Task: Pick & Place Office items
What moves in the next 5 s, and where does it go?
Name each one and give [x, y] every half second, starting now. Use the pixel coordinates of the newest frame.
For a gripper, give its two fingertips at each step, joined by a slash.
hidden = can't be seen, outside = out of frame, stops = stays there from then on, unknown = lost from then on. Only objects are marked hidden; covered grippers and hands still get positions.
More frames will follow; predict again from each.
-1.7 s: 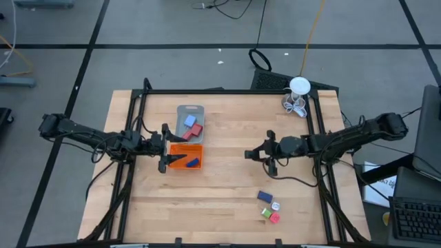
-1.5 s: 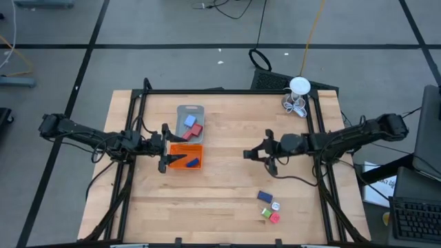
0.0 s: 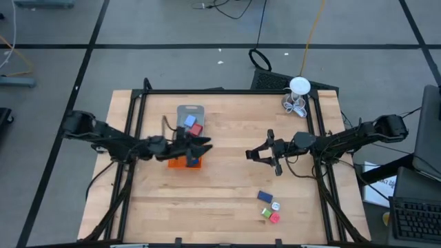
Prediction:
black ink pad: [250, 154] [249, 151] [249, 149] [249, 149] [249, 149] [249, 149] [249, 149] [252, 150] [249, 149] [234, 147] [220, 151]
robot's left gripper: [211, 139]/[212, 146] [233, 143]/[237, 148] [246, 148]/[251, 152] [247, 147]/[252, 152] [247, 148]/[252, 151] [248, 148]/[250, 150] [248, 148]/[250, 149] [249, 149]/[250, 150] [247, 146]/[248, 148] [230, 147]/[231, 149] [216, 152]/[217, 155]
robot's right gripper: [253, 159]/[252, 151] [251, 153]/[251, 146] [251, 153]/[252, 146] [251, 153]/[252, 146] [251, 153]/[252, 146] [251, 153]/[252, 146] [251, 153]/[252, 146] [251, 155]/[252, 145] [258, 153]/[259, 141] [264, 154]/[264, 142] [266, 153]/[267, 141]

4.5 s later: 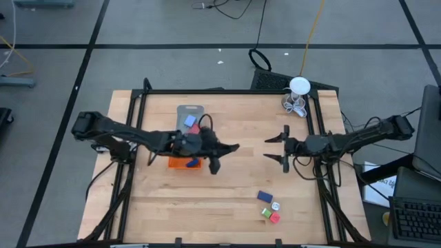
black ink pad: [234, 147] [220, 151] [200, 149] [196, 151] [193, 154] [191, 156] stops
robot's left gripper: [230, 147]/[231, 149] [216, 152]/[217, 155] [196, 150]/[197, 152] [186, 151]/[187, 152] [185, 151]/[187, 153] [184, 151]/[187, 154] [184, 149]/[187, 152] [184, 146]/[187, 149] stops
robot's right gripper: [264, 154]/[264, 142] [266, 153]/[267, 141] [266, 153]/[267, 141] [266, 153]/[267, 141] [266, 153]/[267, 141] [266, 153]/[267, 141] [265, 154]/[266, 142] [268, 177]/[262, 166] [274, 199]/[270, 188] [280, 211]/[276, 199] [276, 213]/[273, 201]

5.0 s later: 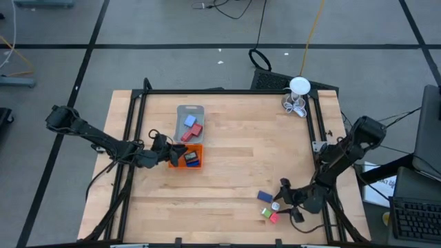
purple and white stamp: [275, 206] [273, 201] [273, 198] [273, 197] [273, 196] [267, 184] [260, 169] [258, 165] [257, 167] stops
robot's left gripper: [185, 146]/[188, 148] [185, 145]/[188, 147] [185, 145]/[188, 147] [185, 145]/[188, 147] [185, 145]/[188, 147] [185, 141]/[189, 144] [198, 149]/[200, 156] [225, 149]/[228, 161] [250, 159]/[250, 175] [258, 160]/[257, 175] [260, 163]/[257, 175]
robot's right gripper: [276, 213]/[273, 201] [270, 206]/[268, 195] [271, 203]/[268, 192] [271, 203]/[270, 197] [272, 205]/[269, 198] [265, 190]/[263, 182] [255, 172]/[255, 165] [252, 167]/[252, 159] [253, 171]/[252, 164] [254, 174]/[252, 167] [255, 175]/[252, 167]

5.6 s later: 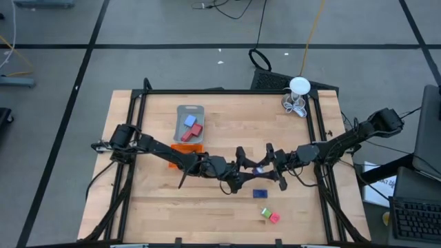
purple and white stamp: [258, 171] [258, 172] [258, 170] [259, 168] [257, 171] [254, 169] [242, 159] [225, 147] [207, 135] [203, 130] [198, 123]
robot's left gripper: [260, 165]/[258, 174] [260, 167]/[258, 174] [260, 166]/[258, 173] [258, 161]/[259, 169] [254, 162]/[254, 171] [256, 171]/[254, 179] [243, 158]/[243, 166] [222, 141]/[223, 148] [204, 129]/[206, 137] [203, 127]/[205, 135] [196, 121]/[201, 126]
robot's right gripper: [255, 175]/[252, 168] [255, 177]/[253, 170] [256, 177]/[253, 169] [265, 175]/[261, 164] [267, 164]/[265, 154] [267, 164]/[266, 154] [268, 164]/[267, 154] [273, 161]/[272, 152] [277, 157]/[276, 149] [277, 144]/[278, 137] [276, 141]/[277, 135]

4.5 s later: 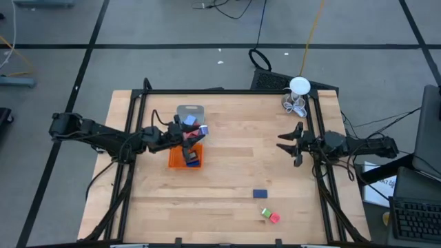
purple and white stamp: [203, 130] [198, 123] [190, 118] [186, 116] [183, 114] [184, 115] hidden hidden [199, 116] stops
robot's left gripper: [203, 127]/[205, 135] [196, 121]/[201, 126] [189, 117]/[194, 121] [181, 112]/[187, 114] [180, 112]/[187, 114] [184, 117]/[190, 119] [194, 116]/[200, 119] [196, 116]/[203, 120] [196, 112]/[205, 117] [196, 112]/[203, 119] [195, 136]/[199, 148]

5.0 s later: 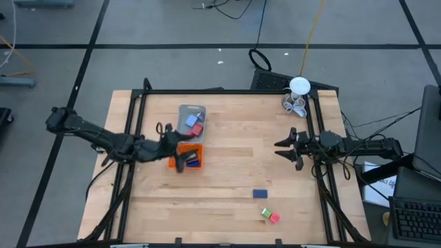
pink stamp: [274, 218] [274, 218] [274, 218] [274, 218] [275, 219] [275, 220] [274, 219] [275, 227] [270, 218] [265, 209] [265, 209]
green and white stamp: [266, 213] [266, 213] [266, 213] [266, 213] [266, 213] [266, 213] [266, 213] [266, 213] [261, 208] [256, 203] [256, 203]
robot's left gripper: [195, 136]/[199, 148] [193, 160]/[192, 173] [188, 161]/[186, 173] stops
robot's right gripper: [275, 151]/[274, 145] [285, 170]/[280, 164] [291, 200]/[284, 192] [282, 231]/[275, 219] [292, 237]/[285, 225] [283, 226]/[278, 214] [278, 223]/[273, 211] [278, 226]/[273, 214] [270, 217]/[266, 205] [266, 212]/[262, 200] [267, 218]/[261, 204]

